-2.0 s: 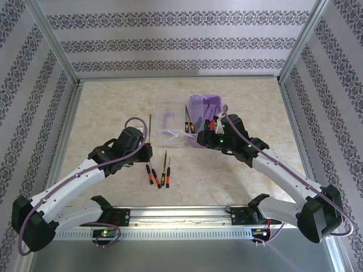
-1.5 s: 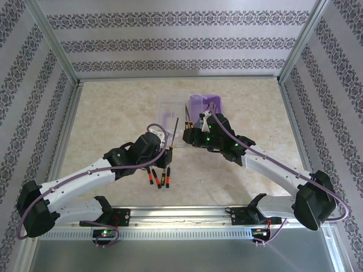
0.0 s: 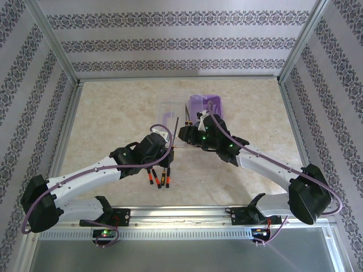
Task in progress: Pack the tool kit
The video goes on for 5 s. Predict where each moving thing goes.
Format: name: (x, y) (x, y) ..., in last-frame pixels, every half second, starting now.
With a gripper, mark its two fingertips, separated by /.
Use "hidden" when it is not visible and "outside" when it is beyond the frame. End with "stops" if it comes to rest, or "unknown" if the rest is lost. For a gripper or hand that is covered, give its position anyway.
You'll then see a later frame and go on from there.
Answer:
long file with yellow-black handle: (174, 139) (180, 129) (187, 118) (194, 108) (195, 114) (192, 117) stops
robot's left gripper: (171, 154)/(172, 154) (173, 156)/(174, 156) (164, 151)/(178, 153) (147, 151)/(161, 152) (146, 153)/(161, 153) (146, 152)/(161, 153) (146, 153)/(161, 153) (146, 154)/(161, 154) (148, 168)/(158, 168) (160, 173)/(167, 174) (160, 176)/(166, 177)
robot's right gripper: (178, 133)/(182, 135) (175, 137)/(176, 137) (179, 131)/(179, 131) (192, 104)/(193, 104) (193, 113)/(194, 113) (191, 114)/(192, 115) (187, 113)/(192, 115) (195, 99)/(202, 101) (210, 132)/(215, 134) (216, 134)/(221, 136) (215, 134)/(221, 136)

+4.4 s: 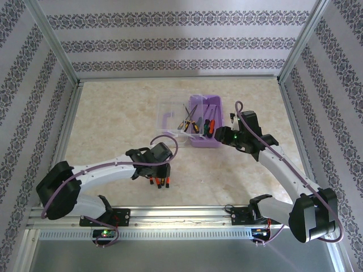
file with yellow-black handle: (164, 169) (164, 169) (164, 169) (164, 169) (164, 169) (170, 165) (176, 161) (182, 155) (184, 147) (183, 143) (182, 142)
robot's left gripper: (159, 171)/(166, 172) (161, 176)/(167, 178) (160, 176)/(165, 178) (161, 179)/(165, 180) (162, 179)/(164, 179) (163, 173)/(164, 173) (168, 169)/(169, 169) (177, 174)/(178, 174) (179, 159)/(180, 159) (178, 158)/(179, 159) (177, 156)/(177, 157)
robot's right gripper: (216, 134)/(221, 136) (215, 134)/(221, 136) (215, 133)/(221, 135) (213, 134)/(219, 136) (214, 134)/(219, 136) (214, 133)/(219, 135) (214, 132)/(219, 135) (207, 134)/(212, 136) (194, 132)/(198, 134) (185, 132)/(188, 134) (183, 134)/(186, 135)

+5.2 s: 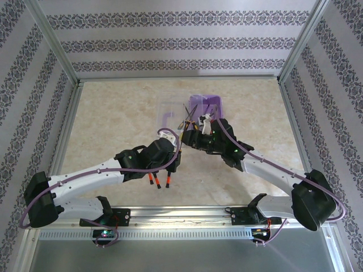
file with yellow-black handle: (181, 141) (184, 140) (195, 119) (201, 111) (199, 115) (194, 117) (191, 118) stops
robot's left gripper: (178, 157)/(179, 157) (174, 156)/(182, 159) (155, 150)/(172, 152) (149, 153)/(166, 155) (149, 153)/(166, 155) (148, 154)/(165, 155) (138, 161)/(154, 160) (137, 174)/(149, 172) (141, 174)/(151, 172) (141, 173)/(148, 172) (141, 173)/(144, 172)
robot's right gripper: (180, 136)/(183, 138) (180, 139)/(181, 139) (198, 107)/(199, 108) (198, 106)/(199, 106) (196, 110)/(197, 111) (195, 112)/(198, 113) (199, 108)/(205, 109) (209, 133)/(215, 134) stops

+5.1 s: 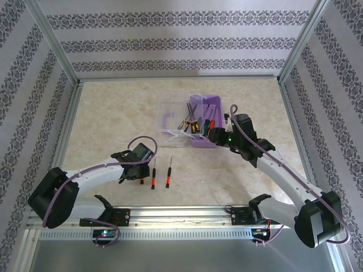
small orange-black screwdriver: (142, 171) (141, 162) (158, 139) hidden (180, 111) (180, 112) (179, 114) stops
robot's left gripper: (142, 173)/(143, 172) (141, 164)/(142, 164) (154, 139)/(154, 139) (178, 120)/(179, 120) (179, 112)/(180, 112) (180, 113)/(181, 113) (178, 116)/(181, 116) (177, 115)/(184, 114) (152, 122)/(164, 122) (137, 168)/(144, 167) (145, 175)/(152, 174)
robot's right gripper: (209, 133)/(215, 135) (199, 138)/(208, 140) (198, 138)/(212, 142) (205, 140)/(220, 146) (209, 142)/(223, 148) (210, 142)/(223, 149) (210, 142)/(223, 149) (210, 142)/(223, 149) (200, 149)/(214, 153) (190, 154)/(204, 157) (190, 155)/(204, 158)

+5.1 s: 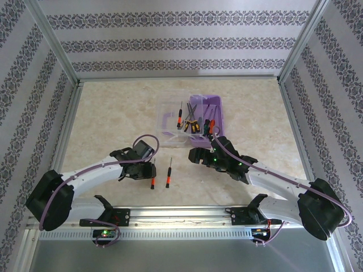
small orange-black screwdriver: (154, 175) (153, 175) (150, 175) (147, 175) (146, 171) (154, 153) (168, 128) (179, 113) (176, 112) (176, 114) (177, 116)
robot's left gripper: (146, 175)/(153, 174) (149, 175)/(155, 175) (148, 174)/(151, 174) (146, 174)/(148, 174) (145, 174)/(146, 174) (146, 153)/(148, 153) (166, 126)/(167, 126) (181, 110)/(182, 110) (175, 111)/(176, 111) (174, 114)/(178, 115) (170, 106)/(179, 107)
robot's right gripper: (190, 154)/(204, 158) (190, 155)/(204, 158) (190, 155)/(204, 158) (190, 154)/(204, 157) (191, 153)/(204, 156) (193, 152)/(206, 155) (200, 148)/(213, 152) (209, 150)/(221, 156) stops

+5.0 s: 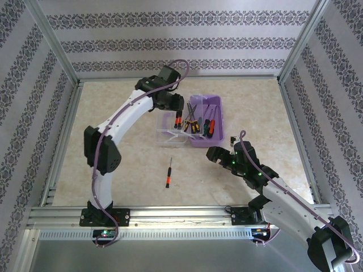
small orange-black screwdriver: (169, 173) (169, 173) (169, 173) (168, 173) (166, 173) (166, 169) (167, 159) (169, 144) (172, 128) (175, 112) (175, 110)
robot's left gripper: (171, 106)/(179, 107) (147, 157)/(157, 158) (159, 178)/(169, 179) (165, 175)/(170, 175) (165, 175)/(167, 175) (167, 173)/(168, 173) (166, 163)/(167, 164) (167, 135)/(168, 135) (174, 113)/(175, 113) stops
robot's right gripper: (208, 151)/(221, 157) (204, 154)/(217, 159) (190, 158)/(204, 160) (195, 154)/(208, 156) (196, 152)/(209, 155) (196, 152)/(209, 155) (199, 151)/(212, 154) (202, 150)/(215, 154) (209, 152)/(222, 157) stops

